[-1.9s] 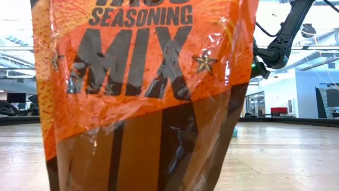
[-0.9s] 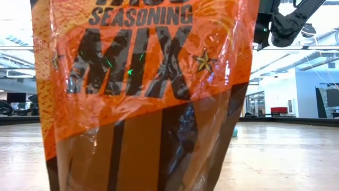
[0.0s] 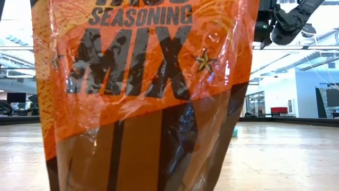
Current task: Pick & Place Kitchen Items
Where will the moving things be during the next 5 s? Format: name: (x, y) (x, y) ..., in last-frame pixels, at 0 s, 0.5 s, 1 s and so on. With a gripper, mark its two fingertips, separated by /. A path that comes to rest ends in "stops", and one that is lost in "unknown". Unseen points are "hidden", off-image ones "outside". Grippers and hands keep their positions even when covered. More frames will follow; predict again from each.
right gripper: (201, 57)/(191, 51) (211, 80)/(202, 75) (219, 100)/(211, 96) (224, 112)/(216, 110) (223, 117)/(215, 116) (218, 121)/(212, 120) (216, 122)/(211, 121) (224, 116)/(220, 115) (226, 105)/(222, 104) (222, 94)/(218, 92) (217, 91)/(213, 90)

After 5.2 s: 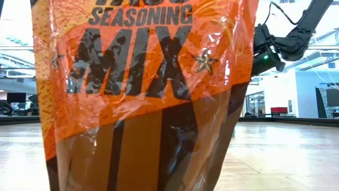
right gripper: (215, 93)/(211, 91) (211, 95)/(207, 94) (215, 94)/(208, 92) (249, 73)/(243, 72) (282, 63)/(270, 56) (301, 62)/(284, 49) outside outside outside outside outside

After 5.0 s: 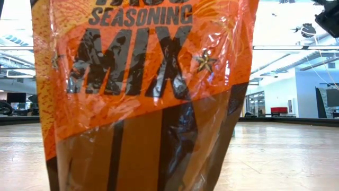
smoked paprika tin: hidden hidden hidden (317, 107) (317, 107) (313, 107) (307, 104) (300, 90) (293, 77) hidden hidden
right gripper: outside outside outside (328, 77)/(338, 65) (323, 78)/(330, 73) (312, 82)/(317, 81) (308, 82)/(311, 80) (307, 72)/(305, 70) (306, 61)/(299, 60) (270, 55)/(263, 54) (225, 50)/(218, 48)

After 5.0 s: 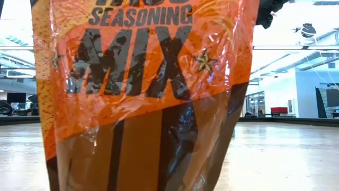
right gripper: (225, 50)/(218, 48) (215, 45)/(208, 42) (212, 41)/(206, 38) (211, 40)/(205, 37) (211, 40)/(204, 37) (211, 42)/(205, 38) (212, 45)/(206, 42) stops

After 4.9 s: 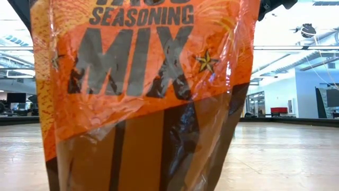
orange taco seasoning packet: (143, 88) (143, 88) (143, 88) (143, 88) (143, 88) (143, 88) (143, 88) (143, 88) (143, 88) (147, 88) (129, 63)
right gripper: (212, 46)/(206, 42) (212, 46)/(205, 42) (211, 46)/(205, 42) (207, 48)/(201, 45) (206, 49)/(199, 46) stops

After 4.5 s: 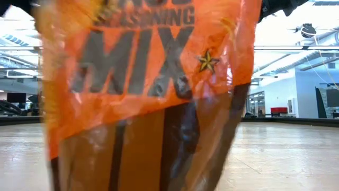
orange taco seasoning packet: (147, 88) (129, 63) (111, 39) (111, 23) (116, 44) (117, 60) (117, 74) (116, 82) (118, 87) (122, 91) (123, 94)
left gripper: outside outside (100, 2)/(100, 5) (104, 6)/(104, 8) (113, 36)/(112, 37) (115, 54)/(114, 54) (114, 68)/(114, 68) (113, 76)/(112, 76) (116, 83)/(115, 83) (119, 86)/(119, 86) (120, 88)/(119, 88)

